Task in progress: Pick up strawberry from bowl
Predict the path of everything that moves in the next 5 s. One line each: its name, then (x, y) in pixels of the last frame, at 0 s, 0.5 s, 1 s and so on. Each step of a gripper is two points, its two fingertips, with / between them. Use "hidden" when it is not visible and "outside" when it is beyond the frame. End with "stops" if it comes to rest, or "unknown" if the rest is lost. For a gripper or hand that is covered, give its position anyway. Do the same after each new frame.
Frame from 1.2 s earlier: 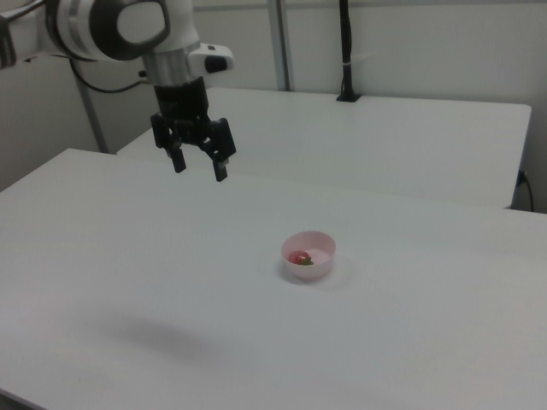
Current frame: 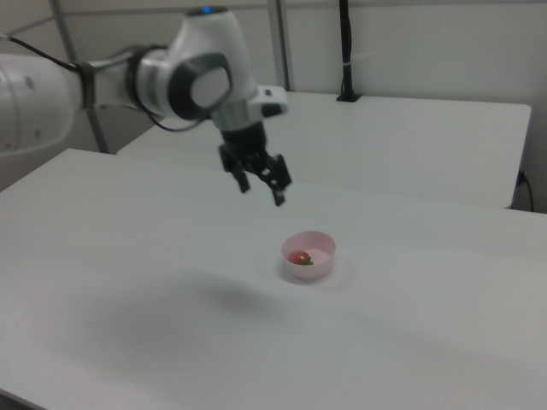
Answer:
red strawberry: (300, 259) (300, 259) (299, 259) (299, 258) (301, 254) (301, 242) (318, 255) (366, 319) (375, 337) (384, 353) (389, 363)
gripper: (283, 205)/(252, 194) (330, 241)/(303, 229) (326, 257)/(302, 249) (321, 264)/(293, 261) (315, 263)/(300, 262) (314, 262)/(299, 259) (323, 231)/(308, 226) (380, 322)/(361, 316) (407, 363)/(376, 353) (374, 273)/(331, 260) (237, 184)/(199, 176)

